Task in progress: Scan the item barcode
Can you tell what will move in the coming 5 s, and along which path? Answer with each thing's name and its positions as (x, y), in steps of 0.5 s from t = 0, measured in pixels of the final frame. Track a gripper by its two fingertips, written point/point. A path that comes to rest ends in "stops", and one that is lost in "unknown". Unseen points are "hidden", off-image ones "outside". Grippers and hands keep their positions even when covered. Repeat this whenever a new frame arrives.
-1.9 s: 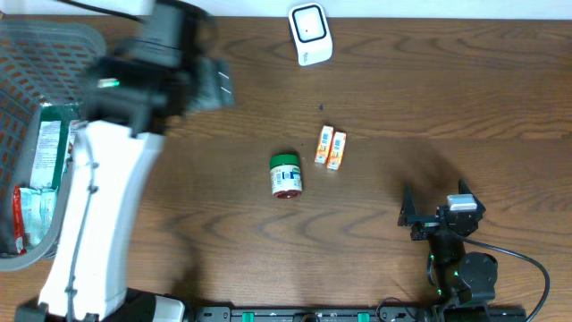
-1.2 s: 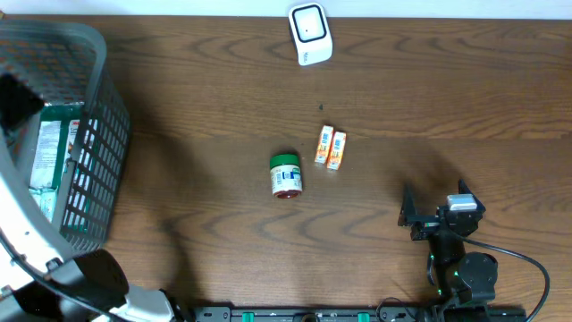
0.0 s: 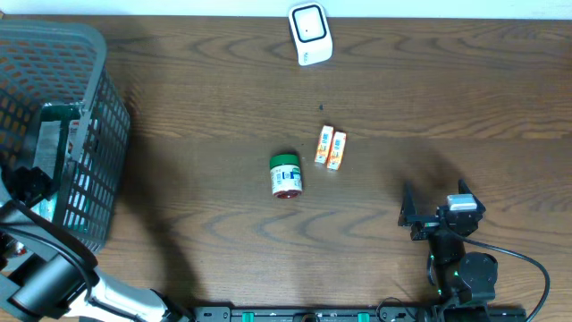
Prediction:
light teal snack packet: (38, 216) (38, 216) (38, 216) (36, 218) (34, 218) hidden (109, 103) (203, 155) (246, 177) (250, 180) (250, 180)
red stick sachet: (18, 220) (18, 220) (18, 220) (16, 218) (13, 215) hidden (76, 89) hidden hidden (198, 167) (198, 167)
robot's left gripper: (3, 229)/(46, 199) (6, 226)/(51, 199) (15, 227)/(58, 201) (11, 231)/(52, 203) (22, 218)/(36, 209) outside (75, 112)/(85, 109) (212, 145)/(220, 144) (234, 171)/(243, 171) (229, 171)/(258, 170) (198, 129)/(231, 123)

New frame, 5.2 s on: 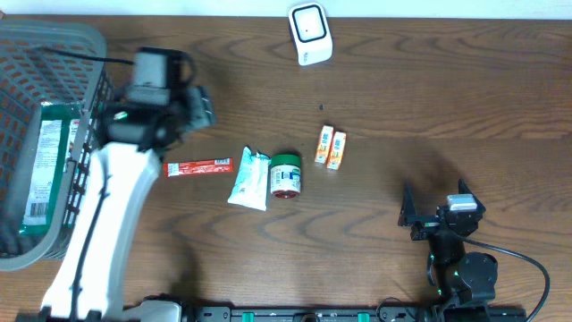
green 3M gloves package: (54, 168) (54, 168) (54, 168) (53, 168) (52, 167) (37, 154) (21, 138) (6, 122) (74, 137) (154, 139) (211, 142)
robot's left gripper: (167, 111)/(201, 102) outside/(40, 71) outside/(41, 139) (42, 176)/(85, 162) (47, 182)/(89, 169) (42, 179)/(66, 171) (37, 168)/(39, 168) outside (97, 157)/(99, 156) (164, 154)/(166, 153) (217, 148)/(219, 148)

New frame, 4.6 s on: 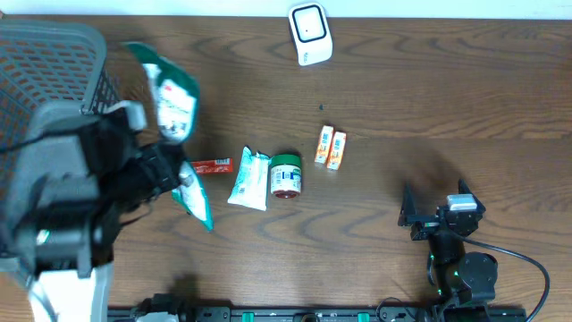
green 3M gloves package: (175, 139) (224, 144) (226, 153) (218, 163) stops
robot's left gripper: (181, 152)/(183, 151) (226, 150)/(228, 150) (231, 161)/(233, 161) (219, 164)/(247, 157) (210, 146)/(243, 137) (159, 134)/(201, 118) stops

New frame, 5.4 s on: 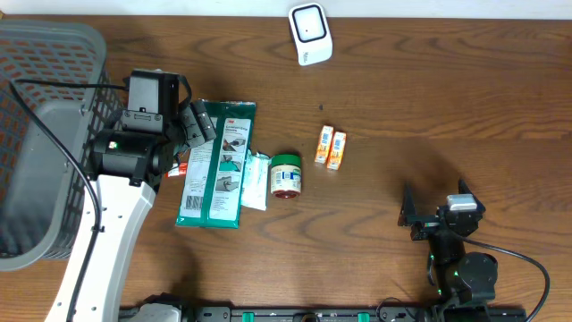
green-lidded jar: (286, 175) (286, 175) (286, 175) (286, 175) (286, 175) (286, 175) (286, 175) (286, 175) (286, 175) (288, 182) (296, 210)
robot's right gripper: (407, 184)/(456, 181) (407, 184)/(456, 181) (407, 184)/(456, 181) (406, 188)/(456, 183) (431, 153)/(490, 148) (371, 94)/(417, 97) (275, 125)/(319, 125) (263, 150)/(302, 147) (269, 161)/(306, 158) (271, 164)/(306, 161) (279, 160)/(295, 158)

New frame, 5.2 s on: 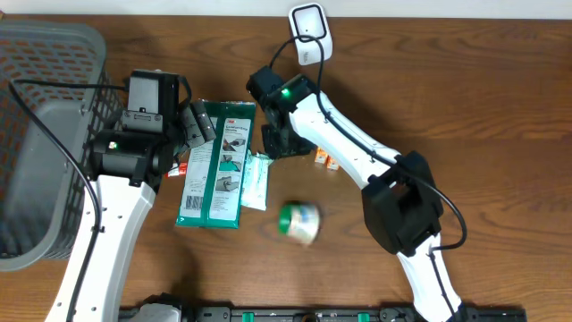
green-lidded jar: (299, 221) (301, 243) (304, 248) (308, 241) (311, 236) (313, 240) (315, 244) (317, 245) (312, 241) (308, 239) (307, 240)
robot's right gripper: (278, 155)/(294, 153) (272, 164)/(302, 157) (275, 154)/(318, 145) (265, 173)/(306, 160) (272, 229)/(308, 209) (284, 245)/(322, 223) (285, 241)/(324, 223) (306, 189)/(353, 194) (311, 203)/(351, 221) (303, 221)/(340, 240) (300, 217)/(334, 239)

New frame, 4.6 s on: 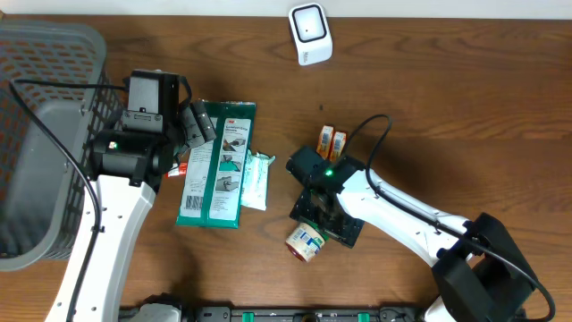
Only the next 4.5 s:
green-lidded jar: (307, 239) (306, 240) (307, 241) (310, 240) (309, 241) (309, 241) (309, 241) (310, 241) (308, 239) (301, 211)
robot's right gripper: (303, 220)/(340, 240) (302, 220)/(334, 241) (295, 215)/(326, 231) (291, 219)/(330, 224) (283, 194)/(313, 182) (276, 211)/(306, 189) (275, 238)/(302, 211) (284, 242)/(312, 217) (290, 238)/(308, 223) (279, 216)/(299, 201)

